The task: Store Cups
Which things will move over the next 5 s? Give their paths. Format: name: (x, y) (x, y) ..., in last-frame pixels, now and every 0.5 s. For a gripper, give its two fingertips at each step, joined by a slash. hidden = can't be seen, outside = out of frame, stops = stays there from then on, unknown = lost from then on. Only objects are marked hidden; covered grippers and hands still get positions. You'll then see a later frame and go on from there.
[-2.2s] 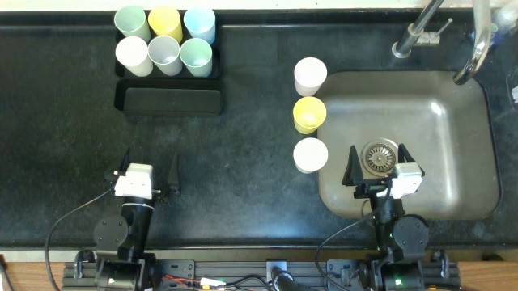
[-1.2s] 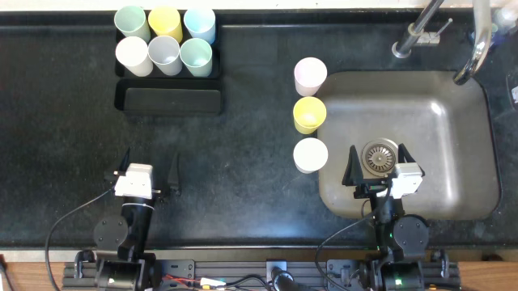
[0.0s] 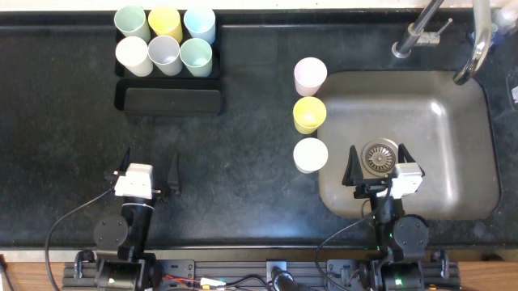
pink cup: (310, 76) (310, 76) (310, 76) (310, 76) (310, 76) (310, 76) (310, 76) (310, 76) (310, 76) (296, 71) (208, 70)
left gripper: (129, 147)/(176, 152) (129, 147)/(176, 152) (134, 118)/(184, 125) (150, 88)/(200, 97) (203, 81)/(248, 86) (256, 74)/(295, 76) (272, 75)/(304, 76) (279, 77)/(303, 78) (285, 79)/(303, 80) (279, 73)/(284, 75) (193, 73)/(198, 73)

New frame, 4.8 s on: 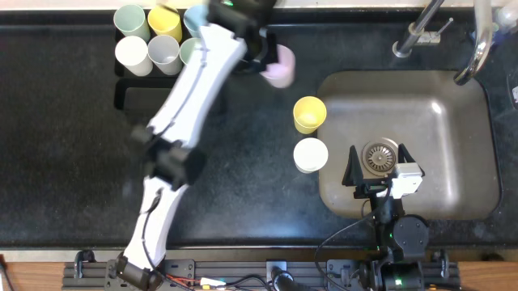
pink cup: (278, 65) (104, 78) (123, 84) (130, 81) (133, 89) stops
left gripper: (261, 66)/(266, 69) (91, 83)/(96, 80) (111, 90)/(115, 87) (119, 87)/(123, 85) (121, 95)/(125, 92) (119, 98)/(123, 95) (113, 103)/(132, 91) (120, 91)/(158, 73) (237, 112)/(279, 108) (269, 121)/(309, 120) (272, 121)/(310, 118)

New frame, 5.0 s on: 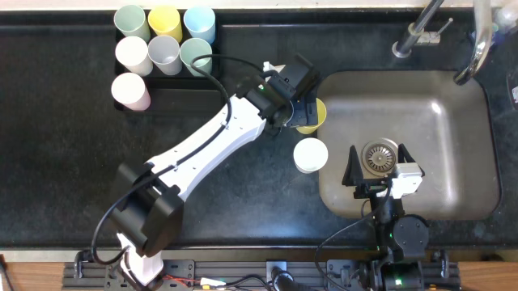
yellow cup: (309, 115) (309, 115) (268, 99) (227, 83) (186, 67) (173, 79) (162, 88) (163, 88) (164, 92) stops
left gripper: (272, 121)/(310, 118) (284, 119)/(304, 116) (246, 104)/(261, 101) (207, 89)/(217, 86) (169, 74)/(174, 71) (159, 86)/(163, 82) (151, 95)/(155, 91) (152, 95)/(156, 91) (151, 100)/(159, 93) (131, 122)/(162, 99) (99, 164)/(144, 144)

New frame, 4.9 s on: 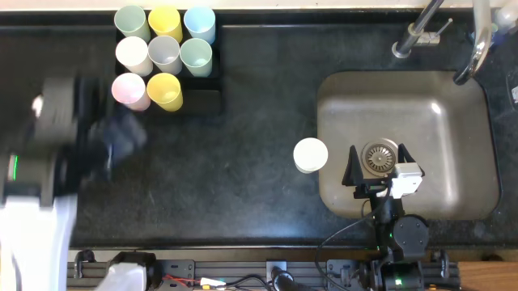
white cup: (310, 155) (310, 155) (310, 155) (310, 155) (310, 155) (310, 155) (310, 155) (310, 155) (310, 155) (307, 158) (286, 129)
left gripper: (91, 171)/(134, 144) (134, 135)/(182, 146) (131, 149)/(177, 151) (126, 148)/(172, 150) stops
right gripper: (353, 145)/(401, 143) (353, 145)/(401, 143) (353, 145)/(401, 143) (353, 145)/(401, 143) (353, 145)/(401, 143) (350, 145)/(399, 143) (344, 148)/(393, 142) (334, 150)/(374, 141) (322, 152)/(348, 141) (313, 155)/(325, 146) (294, 125)/(298, 121)

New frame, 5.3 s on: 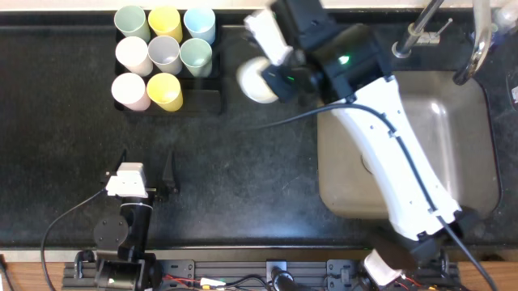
white cup: (260, 80) (228, 80) (203, 83) (201, 94) stops
right gripper: (268, 77)/(273, 73) (235, 76)/(239, 72) (208, 78)/(212, 74) (208, 88)/(212, 84) (207, 88)/(213, 83) (205, 93)/(222, 79) (222, 81)/(249, 63) (251, 58)/(287, 39) (299, 57)/(346, 44) (388, 123)/(443, 134) (403, 136)/(454, 154)

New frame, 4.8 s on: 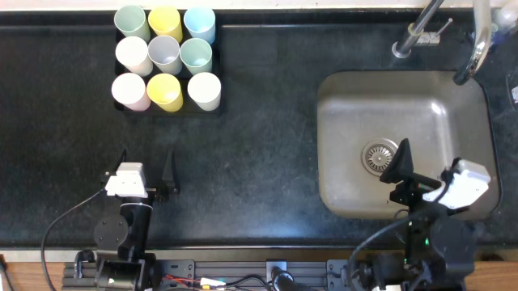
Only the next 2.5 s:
right gripper: (406, 138)/(459, 158) (398, 133)/(446, 150) (391, 137)/(437, 152) (379, 140)/(425, 151) (364, 143)/(412, 146) (355, 145)/(404, 143)

